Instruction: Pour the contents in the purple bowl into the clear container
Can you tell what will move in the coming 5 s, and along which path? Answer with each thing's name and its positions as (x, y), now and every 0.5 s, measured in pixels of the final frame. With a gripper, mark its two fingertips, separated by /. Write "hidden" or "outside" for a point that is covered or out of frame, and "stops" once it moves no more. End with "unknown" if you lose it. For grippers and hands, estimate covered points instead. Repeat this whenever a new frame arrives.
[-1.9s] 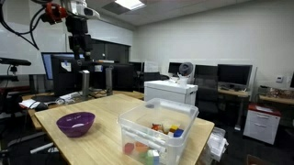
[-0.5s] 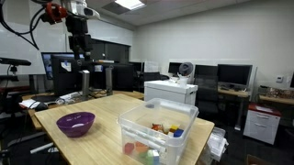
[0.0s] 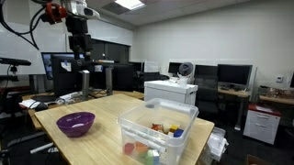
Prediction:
gripper: (87, 61)/(78, 60) (88, 61)/(79, 60) (86, 72)/(77, 70) (84, 89)/(75, 85) (81, 99)/(72, 96) (83, 101)/(72, 99) (84, 105)/(73, 104) (83, 109)/(71, 110) (82, 112)/(71, 114) (78, 117)/(68, 119) (76, 120)/(70, 121)

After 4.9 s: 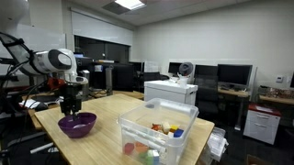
purple bowl: (77, 125) (81, 126) (85, 125) (93, 110) (102, 95) (111, 83) (117, 79) (121, 77) (125, 73) (129, 68) (132, 65)
white tape roll: (79, 128) (83, 129) (86, 128) (94, 113) (102, 98) (110, 87) (115, 83) (120, 81) (123, 77) (127, 72) (129, 68)
red block: (85, 128) (89, 129) (92, 125) (99, 111) (106, 97) (114, 86) (120, 87) (122, 87) (126, 84) (130, 81) (133, 78)
gripper: (76, 120)/(69, 121) (75, 121)/(72, 121) (77, 119)/(76, 119) (84, 105)/(84, 105) (91, 88)/(90, 88) (100, 77)/(99, 77) (105, 72)/(105, 72) (111, 68)/(110, 68) (116, 64)/(116, 64) (119, 58)/(118, 57) (119, 53)/(118, 53)

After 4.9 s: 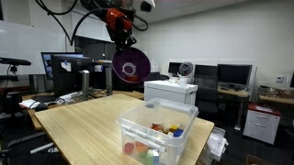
purple bowl: (131, 65) (132, 64) (136, 66) (140, 67) (141, 68) (142, 68) (144, 68) (148, 73) (151, 87) (153, 94) (155, 87)
white tape roll: (129, 69) (130, 66) (133, 68) (137, 70) (138, 71) (138, 71) (140, 71) (143, 76) (146, 87) (147, 94) (159, 119)
red block: (133, 78) (134, 76) (137, 78) (140, 80) (141, 80) (141, 81) (143, 81) (147, 87) (150, 100) (152, 108) (156, 128)
gripper: (119, 54)/(118, 54) (120, 52)/(119, 51) (125, 54)/(124, 54) (128, 56)/(128, 55) (130, 57)/(129, 56) (130, 57)/(129, 56) (130, 56)/(130, 56) (141, 60)/(140, 59) (146, 77)/(146, 76) (145, 79)/(145, 78) (150, 69)/(150, 68)

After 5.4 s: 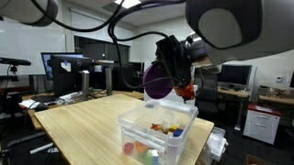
purple bowl: (158, 81) (164, 85) (161, 83) (157, 81) (146, 83) (129, 88) (109, 98) (102, 103) (105, 101) (109, 99) (114, 96)
white tape roll: (172, 152) (164, 159) stops
gripper: (154, 65)/(153, 64) (157, 69)/(157, 68) (154, 67)/(154, 66) (144, 70)/(144, 70) (135, 75)/(134, 75) (117, 82)/(117, 82) (93, 97)/(92, 97) (88, 101)/(88, 101) (88, 103)/(87, 103) (95, 98)/(94, 98) (101, 91)/(101, 91)

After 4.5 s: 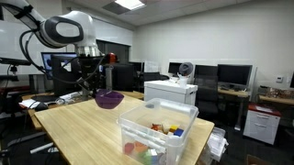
purple bowl: (109, 99) (114, 96) (119, 93) (122, 93) (124, 95) (124, 96) (123, 98) stops
gripper: (95, 97)/(95, 98) (102, 90)/(101, 90) (108, 88)/(107, 89) (112, 91)/(111, 92) (114, 93)/(114, 93) (115, 94)/(115, 94) (113, 95)/(112, 96) stops

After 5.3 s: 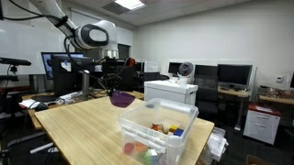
purple bowl: (122, 99) (122, 99) (122, 99) (124, 99) (126, 99) (128, 99) (133, 105) (135, 110) stops
gripper: (112, 96)/(111, 96) (112, 96)/(111, 96) (112, 96)/(111, 96) (112, 96)/(111, 96) (115, 95)/(115, 95) (120, 96)/(119, 96) (124, 102)/(124, 102) (127, 109)/(127, 109) (128, 109)/(126, 110) (129, 89)/(120, 92) (132, 82)/(121, 86)

